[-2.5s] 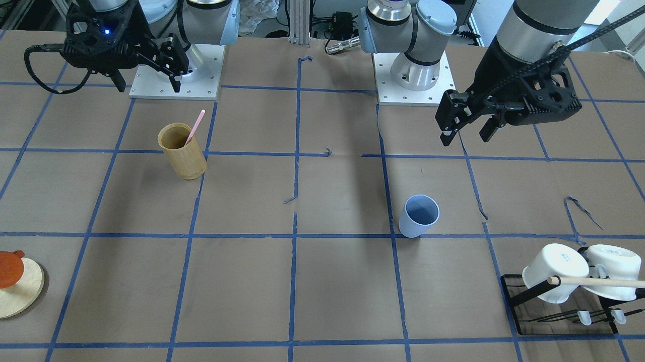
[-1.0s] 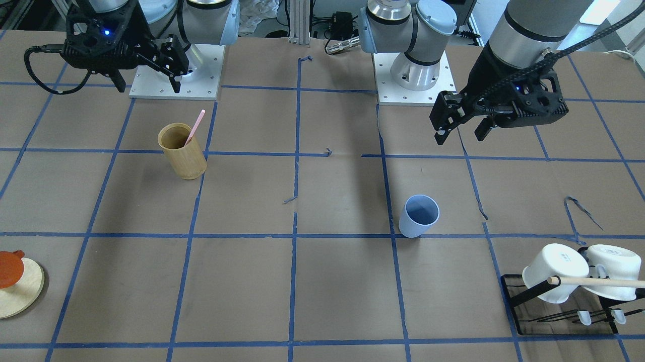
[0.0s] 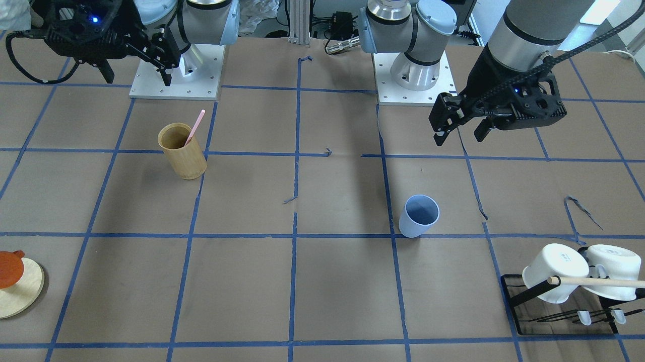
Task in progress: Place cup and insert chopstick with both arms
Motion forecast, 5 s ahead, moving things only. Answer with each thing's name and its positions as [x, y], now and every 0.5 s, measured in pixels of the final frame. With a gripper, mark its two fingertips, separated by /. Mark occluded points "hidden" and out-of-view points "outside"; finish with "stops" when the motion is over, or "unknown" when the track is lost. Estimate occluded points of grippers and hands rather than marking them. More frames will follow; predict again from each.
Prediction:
light blue cup: [418, 216] [418, 216] [418, 216] [418, 216] [418, 216] [417, 217] [415, 218] [413, 220] [386, 235] [350, 257] [320, 270]
robot's left gripper: [475, 138]/[439, 142] [472, 146]/[436, 150] [462, 177]/[430, 181] [454, 188]/[424, 192] [448, 197]/[421, 201] [444, 206]/[417, 209] [438, 206]/[414, 209] [428, 212]/[425, 212] [420, 222]/[418, 222] [378, 242]/[376, 242] [330, 263]/[328, 264]
robot's right gripper: [167, 84]/[115, 81] [165, 93]/[116, 86] [175, 114]/[135, 98] [181, 124]/[150, 103] [196, 136]/[172, 110] [206, 135]/[186, 108] [208, 129]/[195, 111] [208, 123]/[198, 110] [209, 123]/[200, 111] [205, 120]/[203, 116] [203, 117]/[200, 114]

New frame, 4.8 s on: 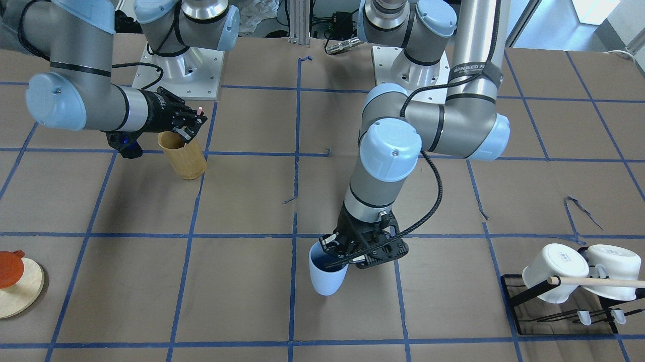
light blue cup: [328, 269] [309, 271] [291, 273] [290, 275] stops
pink chopstick: [187, 140] [186, 136] [185, 133] [189, 126] [192, 120] [197, 115] [224, 151] [251, 186] [274, 222] [284, 242] [284, 250]
robot's left gripper: [347, 259]/[345, 259] [318, 265]/[316, 265] [307, 263]/[305, 263] [313, 260]/[299, 264] [330, 256]/[291, 265] [390, 238]/[345, 243] [490, 183]/[441, 181] [497, 148]/[448, 147] [496, 141]/[447, 139] [493, 142]/[445, 140] [490, 143]/[442, 141]
robot's right gripper: [204, 119]/[201, 115] [202, 114]/[199, 110] [203, 106]/[201, 103] [195, 95]/[192, 91] [192, 88]/[190, 84] [212, 92]/[210, 88] [234, 118]/[233, 114] [256, 161]/[256, 156] [287, 204]/[286, 199] [290, 220]/[290, 214] [290, 225]/[290, 220]

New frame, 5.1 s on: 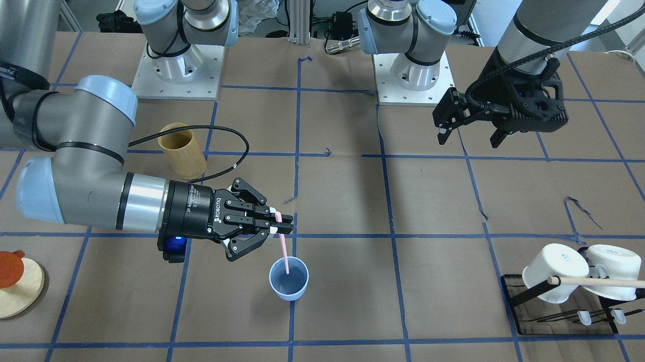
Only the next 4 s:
robot's right gripper: [290, 227]/[290, 222] [287, 234]/[286, 226] [272, 254]/[271, 215] [247, 239]/[243, 202] [214, 195]/[192, 169] [168, 144]/[124, 130] [150, 102]/[94, 99] [154, 93]/[100, 90] [158, 105]/[106, 101]

